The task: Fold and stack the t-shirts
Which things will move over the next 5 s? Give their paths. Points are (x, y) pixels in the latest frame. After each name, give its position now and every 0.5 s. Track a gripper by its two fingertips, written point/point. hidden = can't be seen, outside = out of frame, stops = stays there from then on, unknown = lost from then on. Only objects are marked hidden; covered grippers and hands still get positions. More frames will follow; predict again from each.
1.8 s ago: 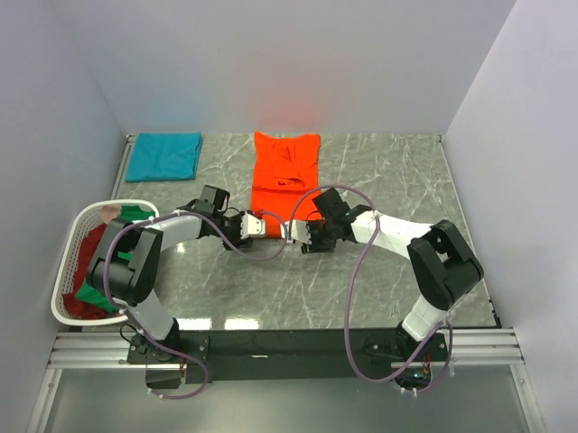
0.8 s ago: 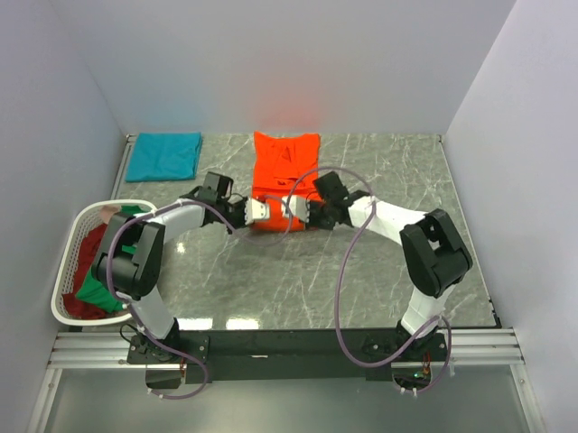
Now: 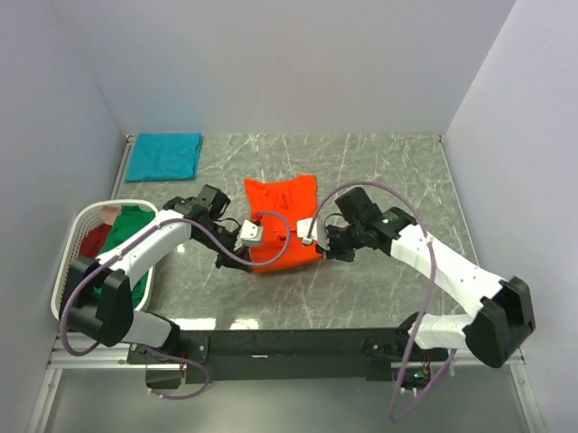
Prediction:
orange t-shirt: (283, 224) (284, 218) (286, 225) (284, 261) (284, 262) (284, 262) (284, 262) (284, 262) (284, 260) (282, 255) (282, 253)
robot's left gripper: (252, 270)/(252, 270) (253, 194)/(253, 194) (255, 210)/(255, 210) (248, 243)/(251, 244) (256, 217)/(260, 226) (275, 235)/(274, 245) (281, 236)/(279, 244) (280, 247)/(280, 247) (282, 237)/(282, 237) (281, 222)/(281, 222) (276, 228)/(276, 228)
robot's right gripper: (324, 256)/(324, 256) (316, 200)/(316, 200) (314, 212)/(314, 212) (314, 251)/(315, 245) (297, 207)/(300, 205) (280, 218)/(281, 218) (277, 220)/(277, 220) (276, 226)/(276, 226) (279, 238)/(279, 238) stops

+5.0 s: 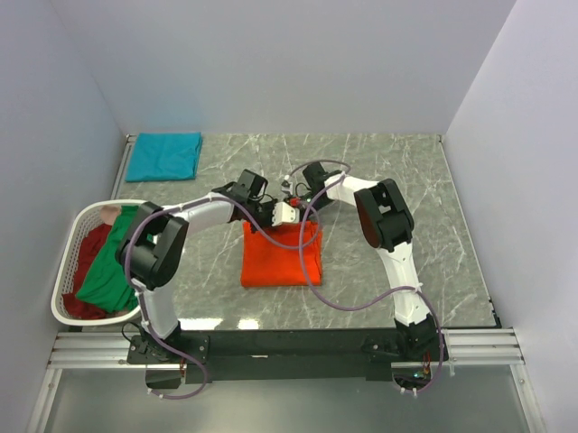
orange t-shirt: (282, 253) (282, 253) (282, 253) (282, 253) (282, 253) (282, 253) (282, 252) (283, 242) (284, 233) (284, 231) (284, 228)
robot's left gripper: (276, 228)/(276, 228) (279, 224)/(279, 225) (265, 172)/(267, 181) (249, 217)/(254, 219) (248, 221)/(254, 222) (248, 222)/(253, 223) (251, 222)/(251, 222) (247, 214)/(247, 214) (245, 202)/(249, 202) (268, 207)/(270, 207) (268, 215)/(269, 214)
robot's right gripper: (280, 238)/(280, 238) (280, 222)/(286, 221) (307, 197)/(317, 194) (310, 215)/(320, 212) (309, 226)/(319, 224) (309, 226)/(316, 224) (312, 225)/(312, 225) (322, 215)/(322, 215) (318, 202)/(324, 201) (293, 200)/(298, 202) (300, 216)/(302, 218)

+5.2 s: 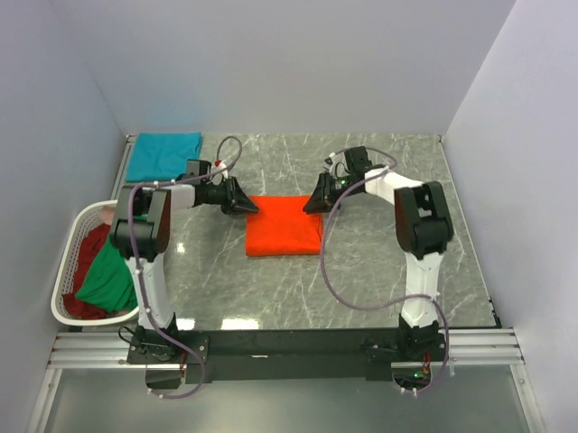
robot's left gripper: (258, 211)/(259, 210) (275, 246)/(275, 246) (262, 247)/(264, 246) (262, 256)/(263, 255) (255, 235)/(256, 234) (264, 195)/(266, 193) (233, 186)/(238, 182) (182, 140)/(206, 137) (176, 183)/(201, 174) (179, 196)/(203, 185) (184, 206)/(206, 193)
robot's right gripper: (303, 210)/(305, 212) (289, 254)/(290, 255) (302, 251)/(304, 252) (304, 259)/(306, 259) (308, 235)/(309, 236) (299, 211)/(300, 212) (315, 196)/(319, 200) (284, 170)/(293, 166) (250, 238)/(259, 230) (251, 251)/(259, 244) (253, 256)/(257, 253)

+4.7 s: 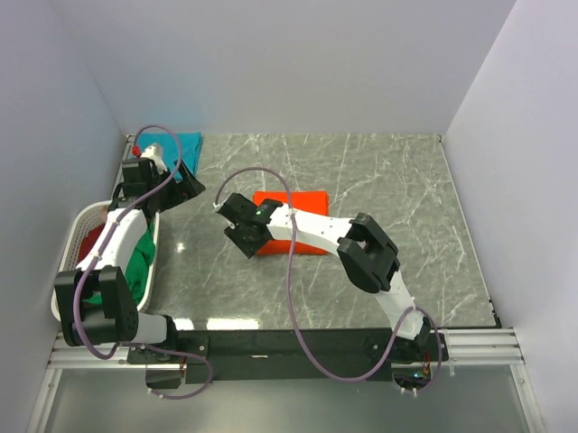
orange t-shirt: (291, 223) (291, 223) (293, 219) (294, 217) (294, 218) (293, 220) (292, 221) (291, 220) (290, 219) (278, 212) (241, 183)
robot's left gripper: (180, 199)/(203, 188) (188, 211)/(208, 197) (217, 229)/(234, 212) (247, 233)/(258, 212) (266, 232)/(274, 212) (270, 220)/(275, 207) (268, 211)/(272, 201) (266, 208)/(274, 195) (263, 210)/(267, 204) (261, 199)/(261, 199) (228, 165)/(228, 165)
robot's right gripper: (249, 254)/(257, 246) (257, 253)/(257, 253) (268, 248)/(268, 248) (264, 239)/(264, 239) (263, 238)/(263, 238) (263, 238)/(263, 238) (263, 239)/(263, 239) (259, 234)/(259, 234) (258, 230)/(258, 230) (251, 234)/(267, 227) (278, 215)/(300, 206)

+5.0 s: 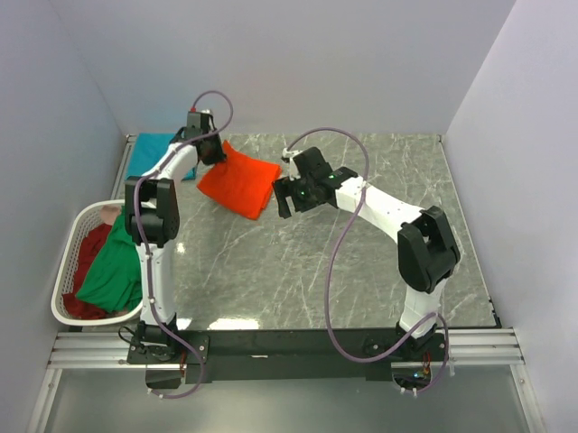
orange t-shirt: (238, 180) (221, 162) (212, 153) (195, 131) (195, 131) (193, 133) (182, 140) (172, 144) (165, 147) (161, 152) (161, 152)
robot's left gripper: (226, 161)/(226, 161) (211, 139)/(211, 139) (202, 128)/(202, 128) (195, 105)/(195, 105) (197, 103)/(197, 103) (187, 105)/(187, 105) (166, 111)/(166, 111) (157, 119)/(157, 119) (152, 122)/(153, 122) (129, 117)/(151, 121) (135, 111)/(160, 114)
robot's right gripper: (280, 215)/(302, 206) (290, 219)/(312, 208) (290, 219)/(312, 208) (290, 219)/(312, 208) (290, 219)/(312, 208) (290, 219)/(313, 208) (290, 219)/(313, 208) (290, 221)/(313, 210) (291, 221)/(313, 209) (291, 221)/(314, 210) (300, 210)/(323, 202)

